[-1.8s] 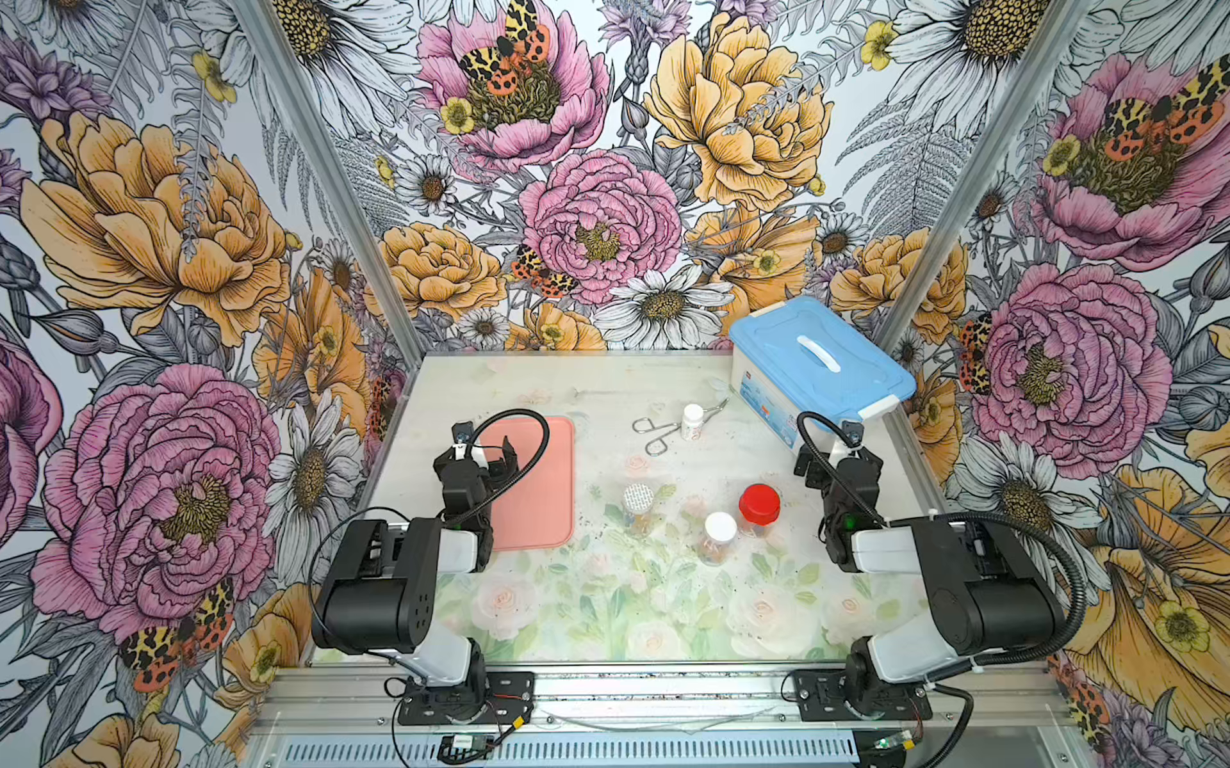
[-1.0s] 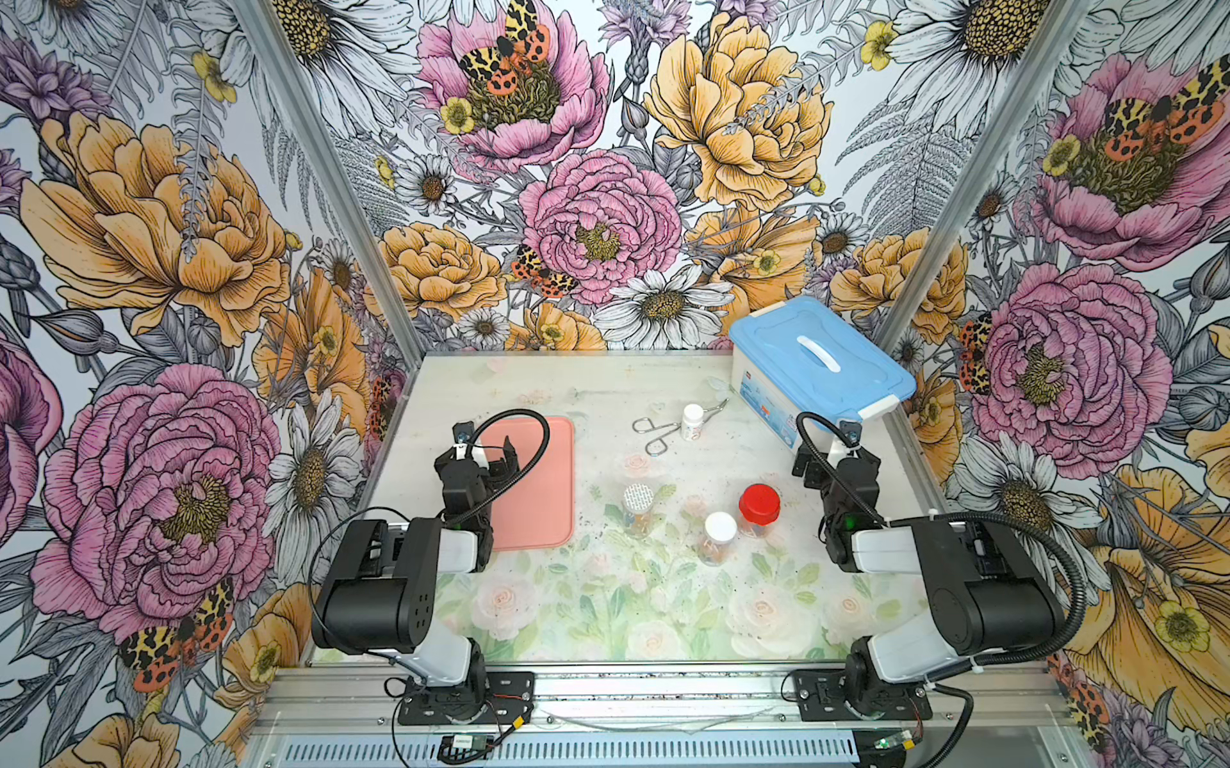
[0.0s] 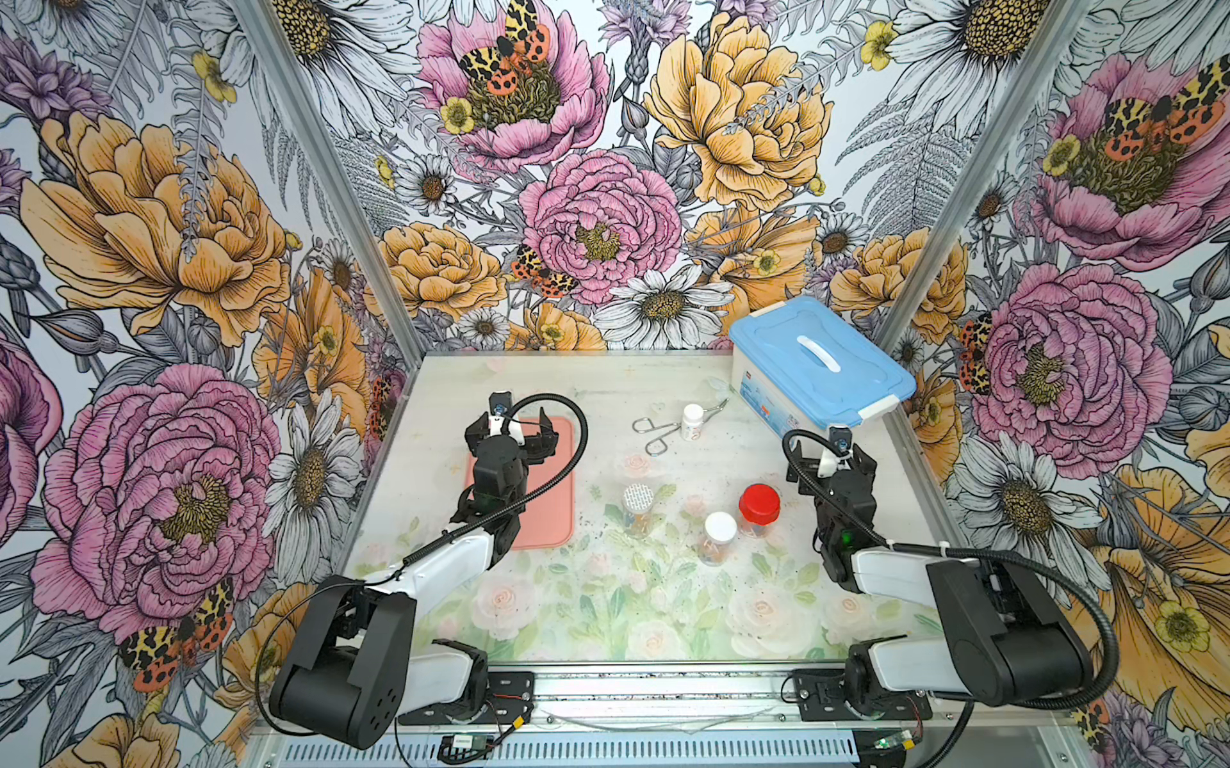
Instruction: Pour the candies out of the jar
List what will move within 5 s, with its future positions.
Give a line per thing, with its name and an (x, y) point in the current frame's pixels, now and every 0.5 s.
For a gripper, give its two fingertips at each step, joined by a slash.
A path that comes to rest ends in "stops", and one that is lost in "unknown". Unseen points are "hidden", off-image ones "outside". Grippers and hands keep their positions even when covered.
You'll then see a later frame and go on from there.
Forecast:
small clear candy jar with patterned lid: (638, 505) (638, 505) (638, 505) hidden hidden hidden hidden hidden (732, 417) stops
pink tray: (523, 482) (523, 482) (523, 482) (523, 482) (523, 482) (523, 482) (521, 482) (559, 486) (567, 488) (582, 490) (598, 492)
robot's left gripper: (488, 414)/(540, 411) (528, 439)/(576, 432) (489, 477)/(530, 455) (473, 489)/(511, 464) (491, 488)/(531, 467) (527, 476)/(568, 461) (567, 477)/(606, 465) (613, 486)/(652, 478) (650, 479)/(687, 471) (610, 476)/(651, 467) (638, 489)/(679, 485)
robot's right gripper: (801, 443)/(854, 448) (760, 383)/(815, 384) (623, 485)/(669, 459) (619, 506)/(655, 484) (621, 505)/(645, 493) (652, 460)/(677, 449) (709, 410)/(736, 402) (723, 404)/(750, 397) (741, 403)/(770, 398) stops

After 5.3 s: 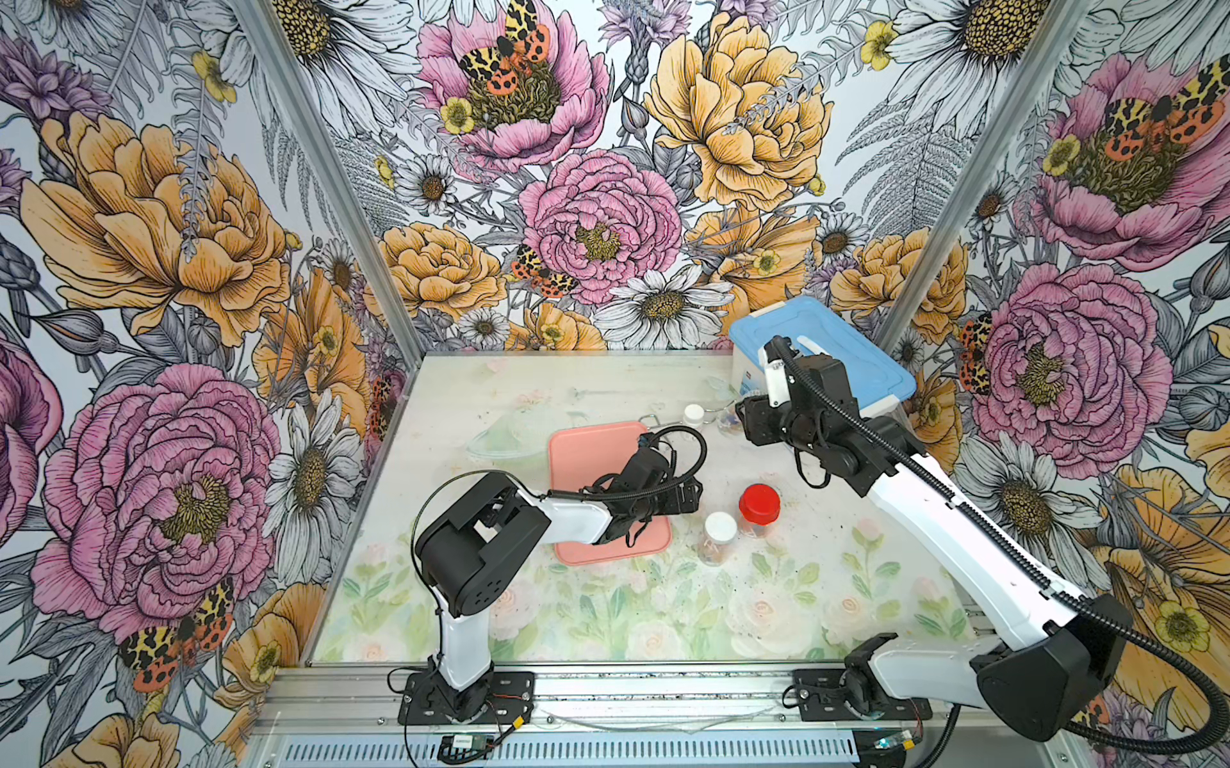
small clear candy jar with patterned lid: (728, 419) (678, 430) (665, 438) (653, 444) (651, 445) (649, 444) (647, 443) (645, 439) (642, 431) stops
robot's left gripper: (660, 491)/(701, 488) (578, 421)/(617, 419) (626, 423)/(660, 454) (642, 427)/(671, 464) (645, 429)/(671, 463) (645, 428)/(670, 462) (649, 433)/(668, 458) (651, 433)/(668, 455) (640, 428)/(659, 445) stops
robot's right gripper: (739, 407)/(767, 402) (693, 412)/(716, 406) (672, 421)/(692, 416) (662, 433)/(679, 429) (658, 435)/(675, 431) (658, 433)/(676, 429) (657, 429)/(675, 425) (655, 424)/(675, 420) (659, 395)/(685, 396) (647, 392)/(675, 395) (649, 397)/(676, 401)

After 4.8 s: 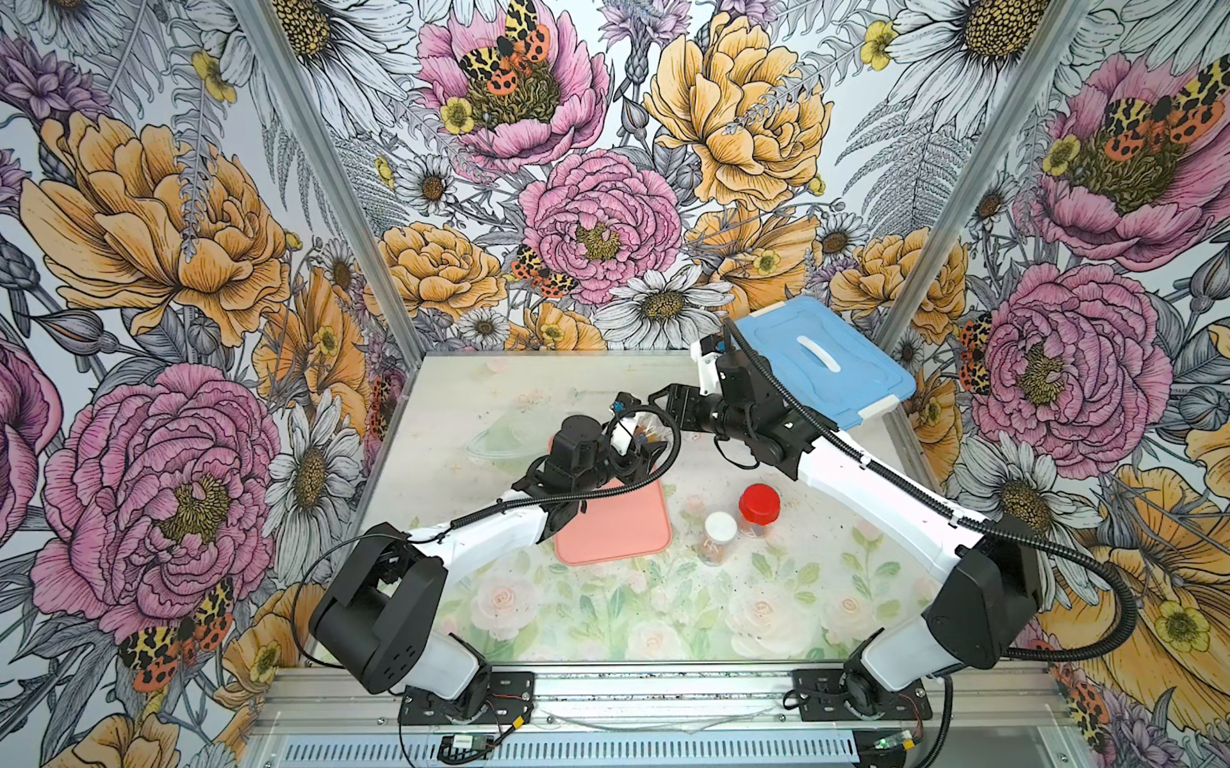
robot's right gripper: (650, 399)/(679, 403) (646, 397)/(667, 401) (640, 396)/(656, 394) (643, 398)/(658, 392) (665, 374)/(685, 374) (643, 394)/(666, 395) (644, 396)/(663, 397) (649, 399)/(661, 391) (666, 383)/(682, 378) (649, 386)/(671, 386) (640, 389)/(658, 390)

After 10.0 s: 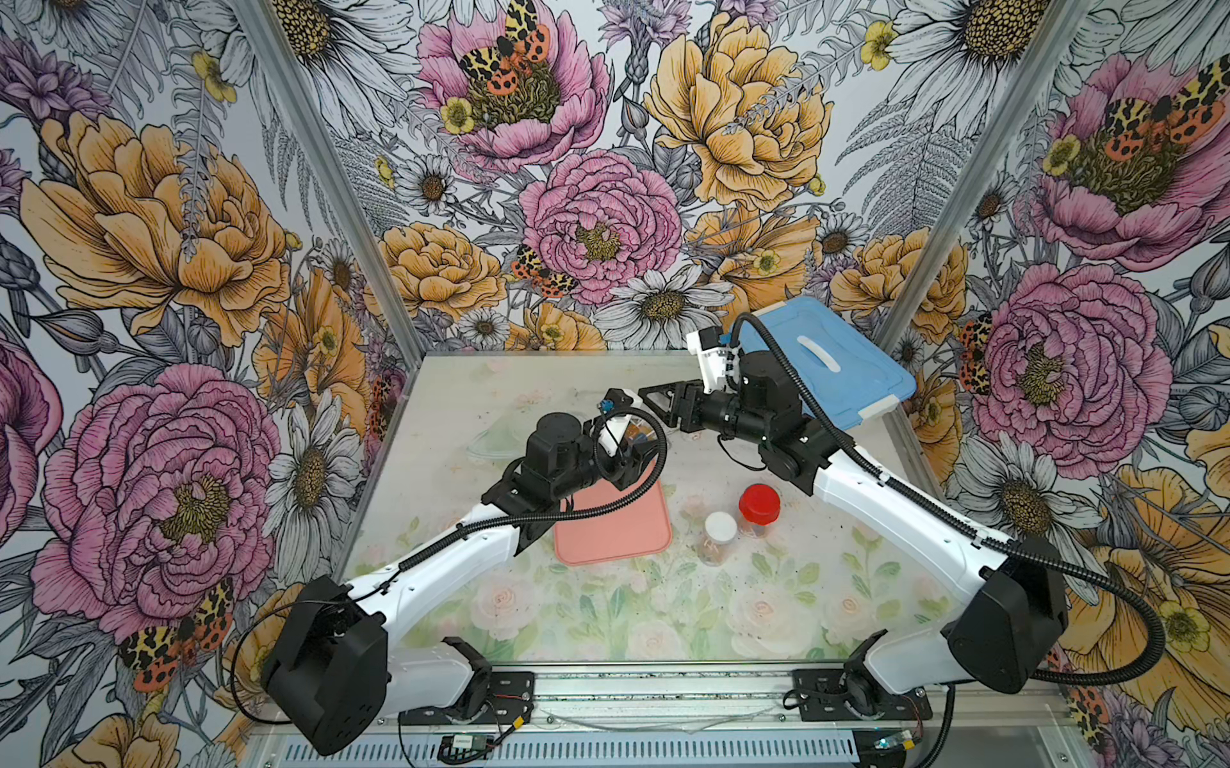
robot's right gripper: (640, 393)/(657, 392) (639, 396)/(648, 384) (654, 385)/(671, 374) (646, 389)/(670, 386) (644, 394)/(662, 394) (638, 398)/(658, 398) (636, 399)/(646, 390) (637, 411)/(653, 392) (656, 382)/(679, 375) (639, 396)/(662, 395) (642, 392)/(658, 391)

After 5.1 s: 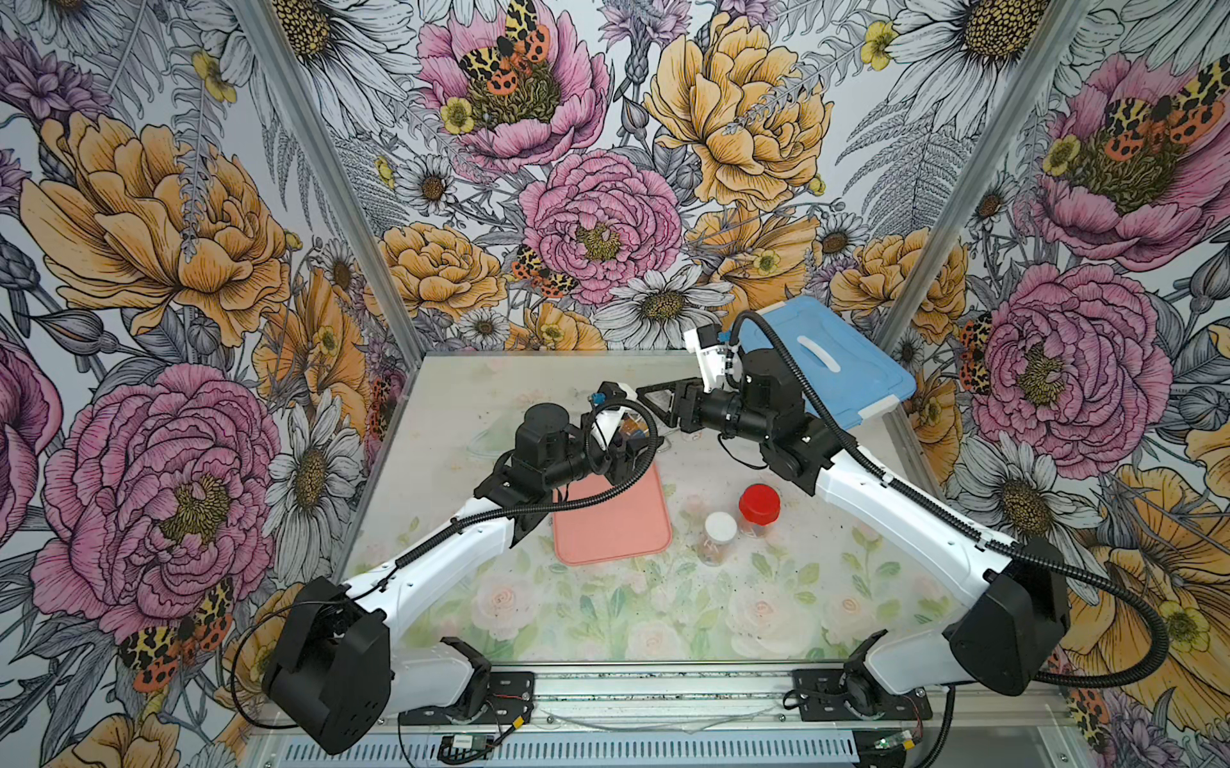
robot's right gripper: (639, 392)/(655, 390) (641, 405)/(649, 393) (663, 381)/(687, 367) (649, 383)/(679, 379) (639, 385)/(664, 383) (637, 386)/(659, 384) (636, 388)/(654, 386) (639, 395)/(645, 382) (640, 402)/(653, 381) (662, 380)/(690, 371) (647, 392)/(674, 389)

